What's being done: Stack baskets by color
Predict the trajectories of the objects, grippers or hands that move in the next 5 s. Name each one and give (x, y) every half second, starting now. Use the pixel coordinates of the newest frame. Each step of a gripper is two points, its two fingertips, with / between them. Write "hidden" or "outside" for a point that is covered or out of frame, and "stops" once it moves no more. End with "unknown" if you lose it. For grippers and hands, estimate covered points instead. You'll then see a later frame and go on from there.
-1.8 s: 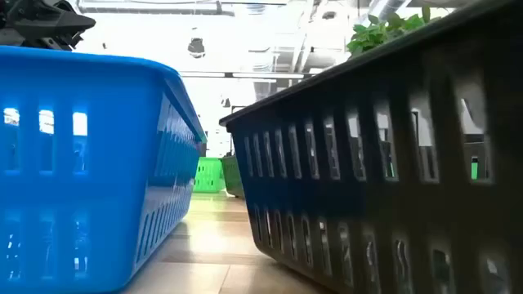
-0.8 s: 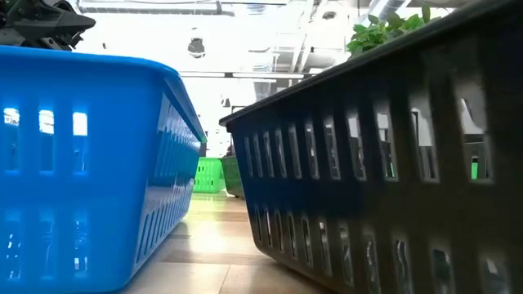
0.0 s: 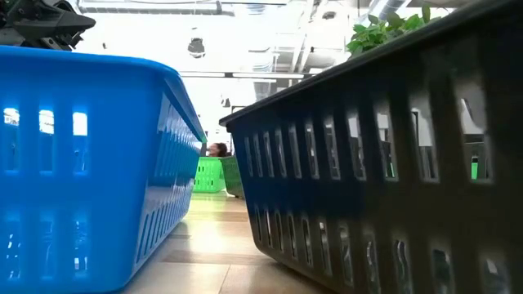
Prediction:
robot's left gripper: (122, 63)/(94, 27) (122, 63)/(94, 27) (128, 64)/(105, 30) (132, 67)/(115, 34) (136, 72)/(126, 40) (136, 87)/(138, 58) (136, 88)/(138, 57) (138, 55)/(131, 18) (140, 23)/outside (140, 47)/(154, 24) (144, 51)/(157, 27)
robot's right gripper: (429, 69)/(421, 88) (429, 69)/(421, 88) (429, 69)/(421, 88) (422, 99)/(417, 109) (423, 109)/(418, 117) (424, 101)/(422, 121) (416, 101)/(419, 125) (403, 64)/(403, 89) outside/(391, 17) (384, 32)/(390, 48) (394, 85)/(403, 98)

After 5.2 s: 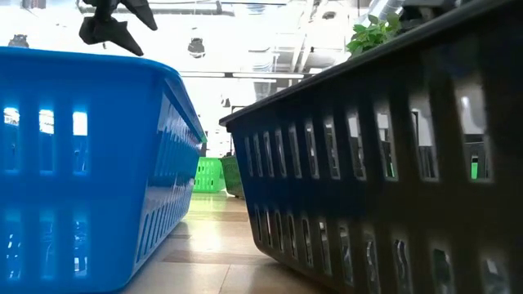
small black slotted basket: hidden hidden hidden hidden hidden hidden (323, 117) (268, 111) (267, 159) (271, 169) (270, 170)
robot's left gripper: (142, 54)/(155, 31) (133, 64)/(146, 47) (136, 46)/(148, 23) (142, 42)/(153, 17) (145, 47)/(156, 23) stops
robot's right gripper: (392, 99)/(402, 109) (342, 119)/(356, 134) (453, 125)/(474, 131) outside outside (462, 129)/(463, 130) (292, 85)/(292, 86) (258, 112)/(258, 113) (270, 145)/(272, 146) (272, 146)/(277, 147) (258, 126)/(283, 131)

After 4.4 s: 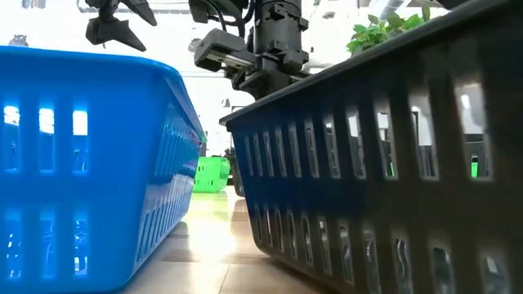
robot's left gripper: (145, 50)/(155, 27) (145, 50)/(155, 27) (146, 45)/(153, 20) (165, 32)/(171, 3) (171, 27)/outside (174, 29)/outside (180, 27)/outside (179, 29)/outside (179, 29)/outside (180, 30)/(186, 0) (179, 25)/outside
robot's right gripper: (273, 147)/(276, 147) (261, 140)/(284, 144) (277, 125)/(297, 125) (289, 63)/(308, 70) (344, 14)/(358, 26) (344, 101)/(359, 114) (332, 140)/(347, 150) (326, 174)/(341, 182) (356, 182)/(358, 183) (410, 177)/(416, 177) (401, 136)/(437, 145)

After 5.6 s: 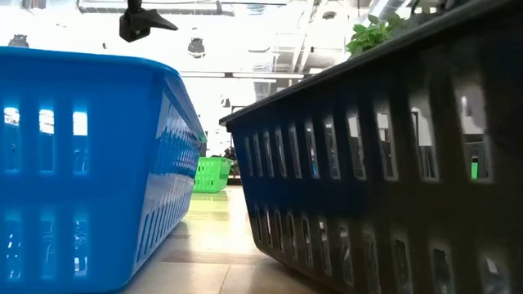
small green slotted basket: (437, 174) (437, 174) (437, 174) (437, 174) (437, 174) (437, 174) hidden (323, 98) (247, 84) (214, 119) (216, 153)
robot's left gripper: (176, 28)/outside (183, 43)/(192, 12) (193, 30)/outside (195, 13)/outside (194, 17)/outside (194, 18)/outside (191, 18)/outside (186, 19)/outside (169, 4)/outside (159, 0)/outside outside
robot's right gripper: (437, 115)/(467, 117) (461, 127)/(475, 122) (430, 139)/(433, 135) (419, 147)/(421, 143) (418, 171)/(418, 169) (423, 182)/(423, 181) (390, 155)/(390, 155) (310, 84)/(310, 85) (228, 75)/(229, 75) (187, 103)/(188, 103) (200, 141)/(201, 141)

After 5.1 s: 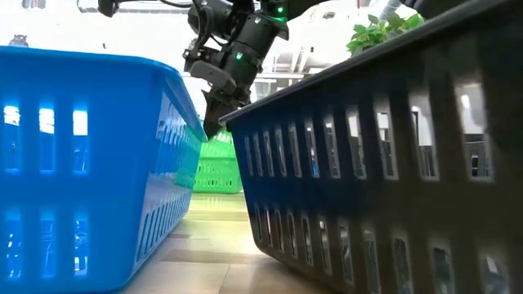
small green slotted basket: (218, 160) (219, 171) stops
small blue slotted basket: hidden hidden hidden hidden hidden hidden hidden hidden hidden (106, 121) (227, 24)
robot's left gripper: outside outside (155, 3)/outside (135, 33)/(143, 7) (101, 100)/(101, 78) (108, 137)/(103, 130) (105, 169)/(104, 169) (92, 176)/(93, 175) (90, 174)/(90, 174) (128, 123)/(128, 123) (217, 26)/(217, 26)
robot's right gripper: (202, 141)/(204, 141) (206, 137)/(213, 139) (274, 109)/(280, 112) (338, 106)/(346, 109) (369, 112)/(380, 113) (371, 111)/(381, 112) (377, 111)/(384, 111) (384, 109)/(390, 109) (384, 109)/(390, 109) (372, 83)/(381, 86) outside/(327, 11)

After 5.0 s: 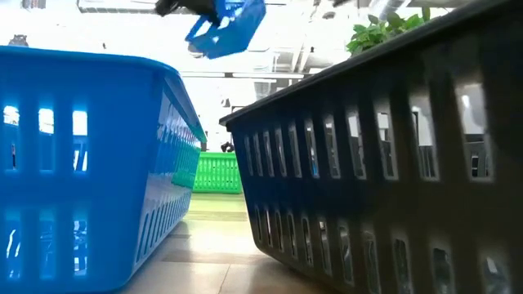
small blue slotted basket: (227, 24) (246, 13) (255, 10) (261, 14) (266, 24) (281, 73) (304, 146) (313, 167) stops
robot's left gripper: (217, 26)/(217, 26) (232, 8)/(232, 8) (243, 5)/(243, 5) (249, 2)/(249, 2) outside outside outside outside outside outside outside
robot's right gripper: outside/(327, 11) outside outside (276, 3)/(280, 7) (282, 15)/(282, 15) (298, 72)/(298, 72) (305, 129)/(305, 129) (302, 129)/(310, 135) (297, 97)/(314, 114) (395, 20)/(429, 54) outside

